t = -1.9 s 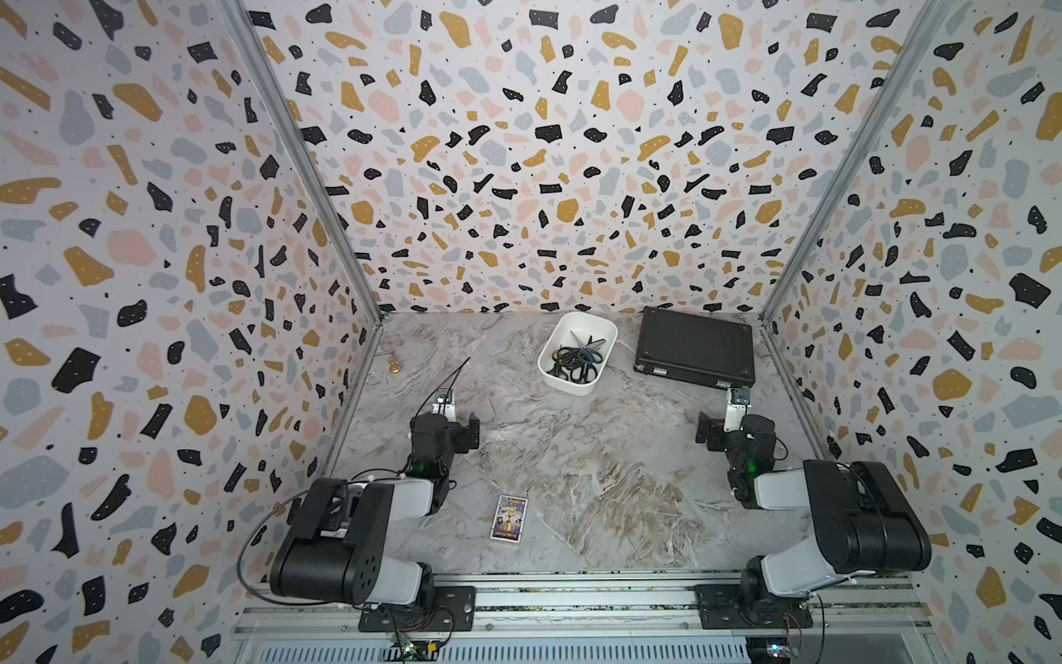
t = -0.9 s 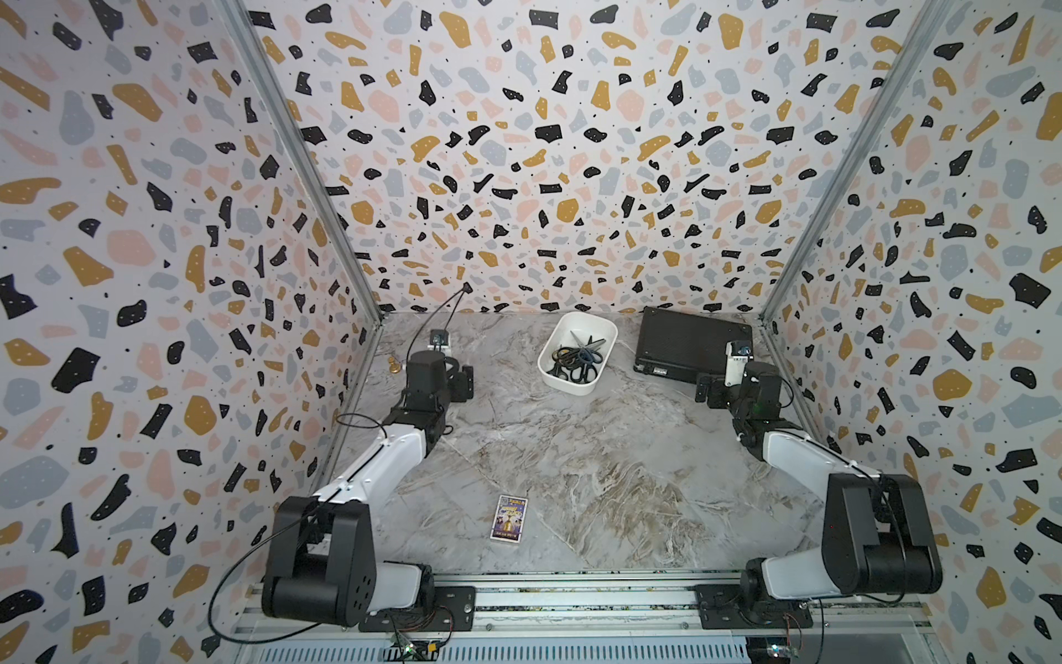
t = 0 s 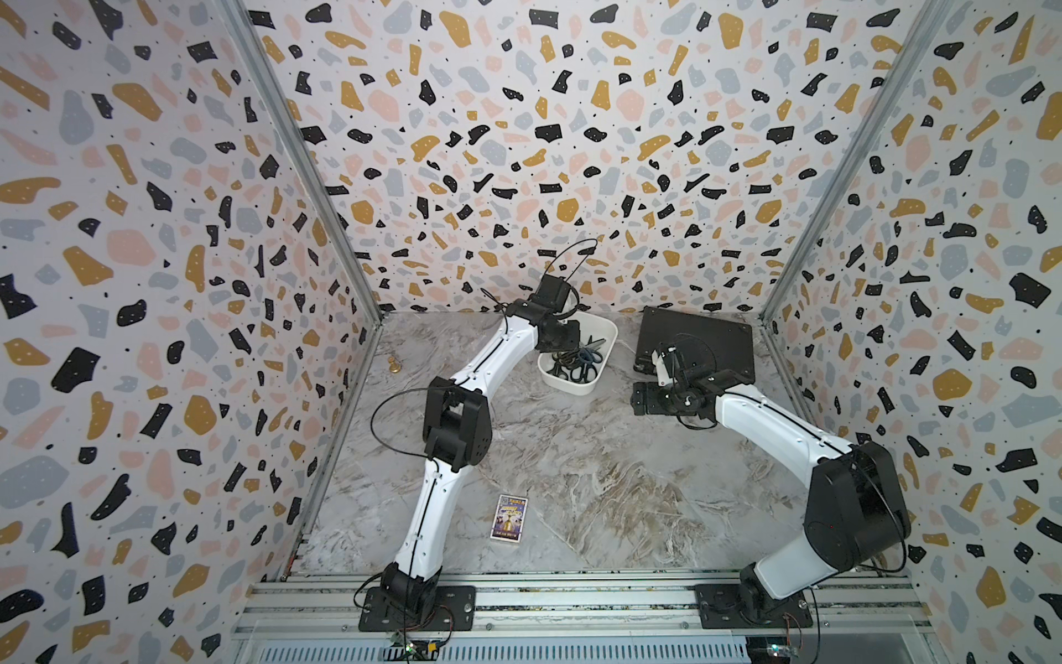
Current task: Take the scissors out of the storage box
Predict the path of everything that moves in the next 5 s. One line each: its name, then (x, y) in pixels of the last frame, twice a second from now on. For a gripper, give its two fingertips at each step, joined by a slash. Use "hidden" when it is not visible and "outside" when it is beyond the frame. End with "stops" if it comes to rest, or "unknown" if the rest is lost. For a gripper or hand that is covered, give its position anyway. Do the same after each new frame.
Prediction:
blue-handled scissors: (584, 352) (585, 351) (589, 349) (588, 333) (521, 412) (512, 447) stops
small black-handled scissors: (571, 362) hidden hidden hidden (571, 362) (571, 362) (571, 362) (571, 362) (570, 362) (576, 374) (582, 384)
small dark scissors: (563, 369) (563, 369) (563, 369) (563, 369) (563, 369) (563, 369) (563, 369) (563, 369) (561, 367) (568, 381) (575, 392)
robot's left gripper: (568, 345)/(581, 345) (579, 358)/(589, 356) (586, 365)/(588, 364) (577, 353)/(579, 352) (511, 418)/(513, 418) (499, 459)/(504, 458) (495, 395)/(511, 392) (505, 398)/(520, 396) (508, 412)/(523, 411) (508, 399)/(523, 399) (508, 398)/(523, 398)
robot's right gripper: (633, 401)/(669, 402) (635, 403)/(671, 403) (634, 407)/(670, 406) (633, 409)/(669, 407) (627, 404)/(662, 402) (622, 406)/(656, 405) (622, 397)/(657, 396) (604, 363)/(630, 371) (591, 360)/(614, 368) (602, 369)/(605, 370) (618, 379)/(631, 379)

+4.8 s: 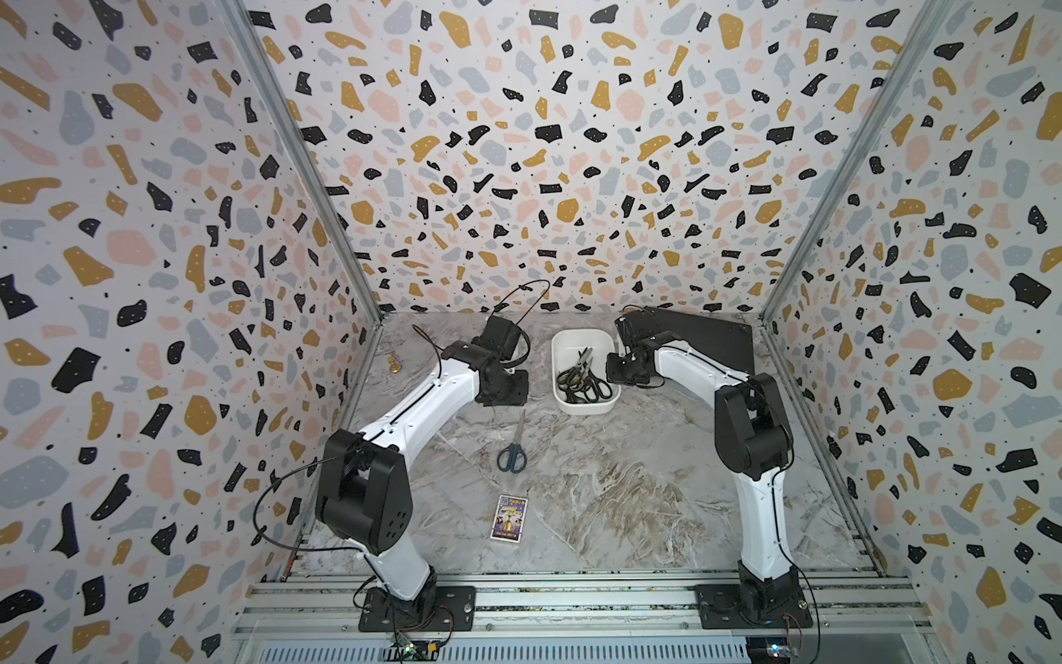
medium black-handled scissors: (576, 378) (578, 379) (580, 380) (581, 380) (581, 378) (582, 364) (579, 410) (565, 444) (553, 449) stops
robot's left gripper: (508, 397)/(523, 397) (507, 398)/(522, 398) (505, 401)/(520, 401) (503, 407)/(518, 407) (502, 406)/(517, 407) (502, 406)/(517, 406) (481, 399)/(496, 397) (475, 404)/(491, 401) (471, 414)/(487, 411) stops
robot's right gripper: (614, 377)/(617, 378) (617, 370)/(638, 368) (588, 365)/(606, 367) (577, 365)/(593, 370) (580, 374)/(585, 376) (583, 367)/(586, 368) (589, 398)/(592, 398) (568, 445)/(572, 445) (563, 450)/(567, 450) (563, 448)/(576, 449) (583, 359)/(598, 357)

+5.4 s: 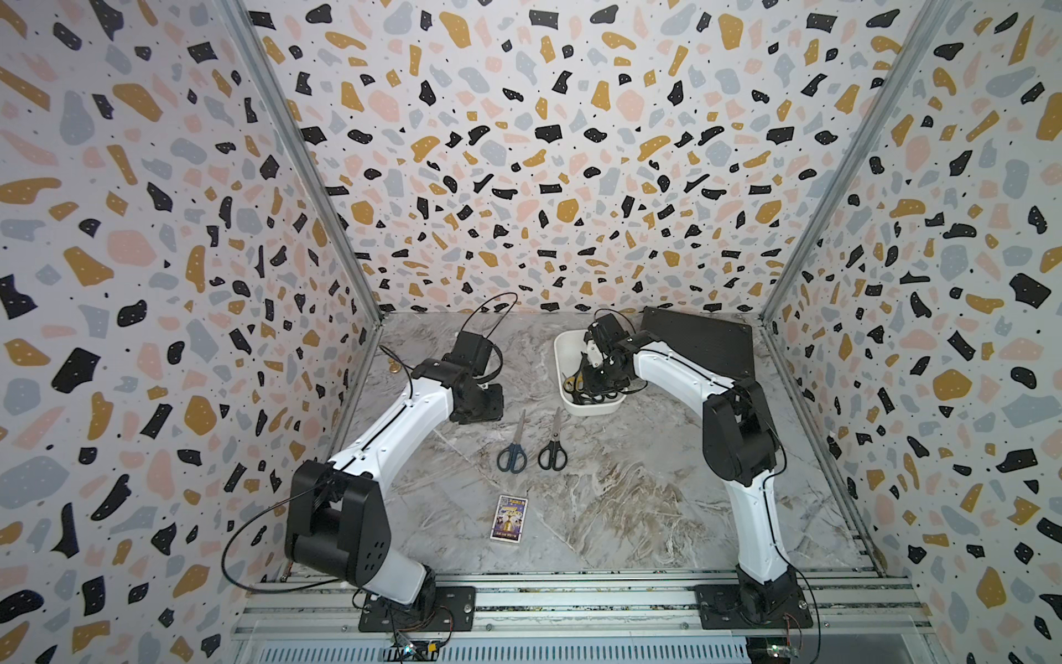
yellow and black scissors: (577, 377) (576, 377) (576, 377) (579, 370) (604, 368) (611, 452) (598, 452) (586, 447) stops
robot's right gripper: (584, 390)/(598, 388) (575, 383)/(589, 382) (583, 388)/(589, 387) (588, 375)/(592, 375) (622, 387)/(626, 387) (626, 464)/(630, 464) (610, 466)/(614, 466) (599, 457)/(603, 456) (600, 452)/(612, 450) (596, 380)/(608, 377) (587, 384)/(599, 382)

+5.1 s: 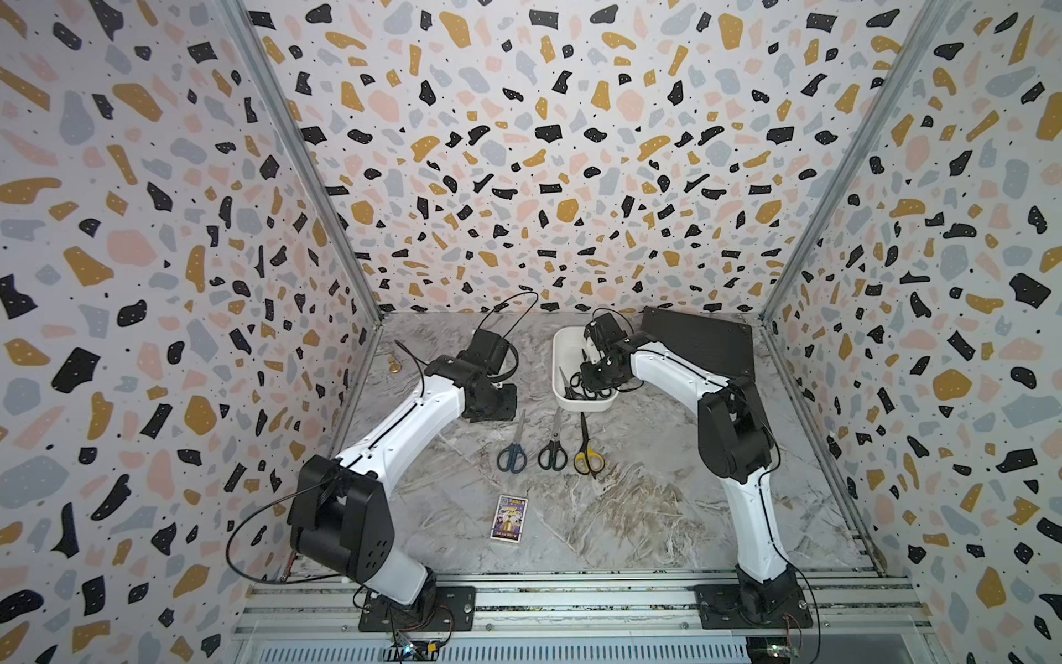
small black-handled scissors: (579, 382) (579, 380) (580, 375) (584, 366) (613, 387) (642, 439) (634, 454) (628, 451) stops
robot's right gripper: (586, 384)/(598, 382) (586, 381)/(598, 379) (586, 377)/(592, 377) (586, 365)/(589, 365) (621, 369)/(624, 369) (656, 458)/(659, 458) (639, 458)/(643, 458) (632, 455)/(636, 454) (630, 423)/(641, 421) (590, 366)/(601, 361) (587, 383)/(601, 375)

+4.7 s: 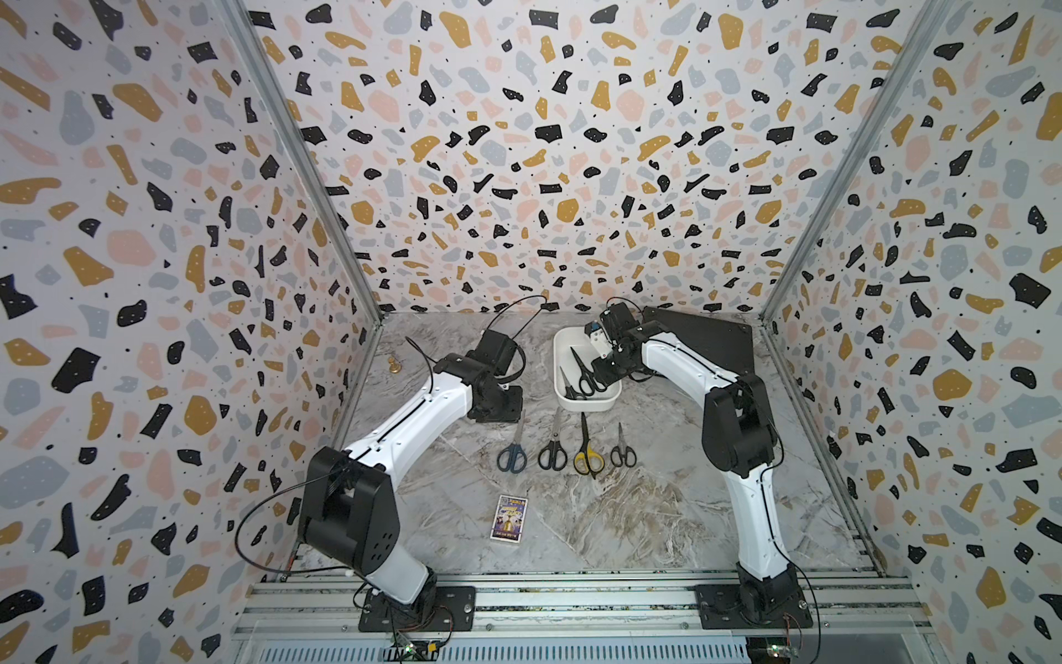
robot's right gripper: (594, 380)/(606, 373) (584, 383)/(598, 376) (583, 381)/(595, 377) (582, 372)/(588, 371) (584, 358)/(586, 358) (581, 349)/(593, 347) (583, 375)/(594, 371) (583, 378)/(593, 376) (586, 376)/(592, 375) (592, 348)/(598, 348) (646, 418)/(647, 418)

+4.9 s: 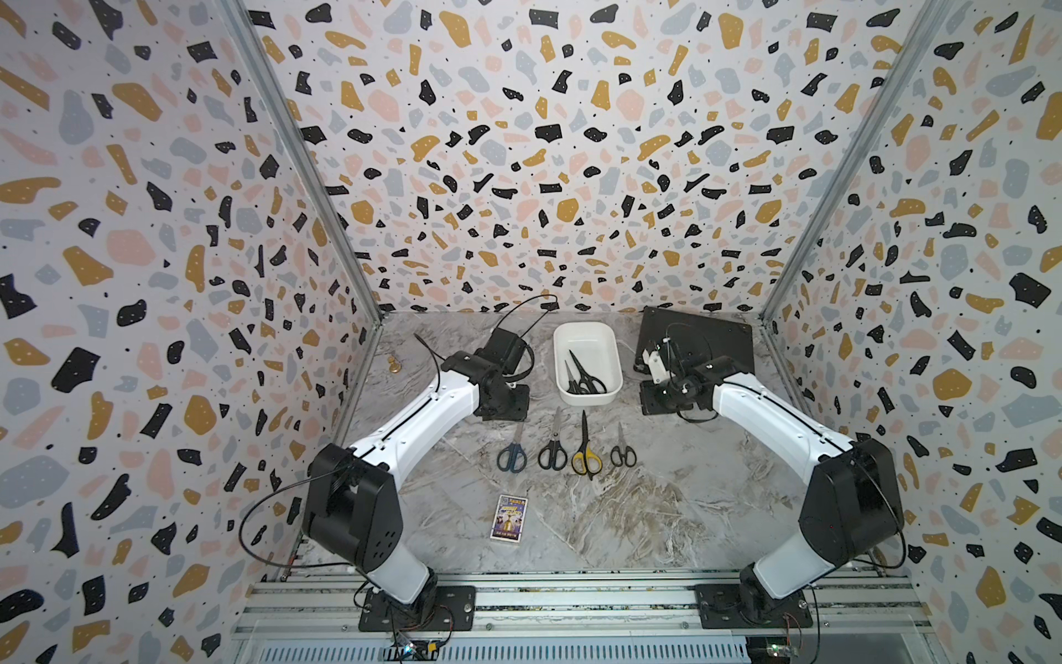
white storage box: (587, 362) (587, 362) (587, 362) (588, 359) (590, 345) (591, 333) (585, 332) (579, 331) (581, 331) (593, 333) (595, 341)
large all-black scissors: (587, 375) (587, 375) (587, 375) (587, 374) (585, 366) (584, 360) (581, 360) (579, 359) (571, 358) (556, 356) (549, 363)
small dark scissors: (574, 383) (574, 383) (574, 383) (575, 382) (577, 373) (579, 367) stops
robot's left gripper: (505, 412)/(522, 413) (551, 372)/(567, 372) (541, 392)/(557, 392) (537, 387)/(553, 387) (540, 382)/(556, 383) (568, 366)/(583, 364) (562, 371)/(577, 369) (564, 372)/(573, 371) (574, 368)/(574, 368) (562, 355)/(562, 354) (537, 377)/(537, 377)
robot's right gripper: (644, 404)/(645, 404) (634, 386)/(645, 384) (613, 375)/(628, 373) (615, 371)/(621, 371) (620, 366)/(622, 366) (616, 346)/(618, 346) (611, 345)/(613, 345) (604, 345)/(606, 346) (606, 347)/(609, 348) (623, 342)/(625, 343) (615, 360)/(623, 361)

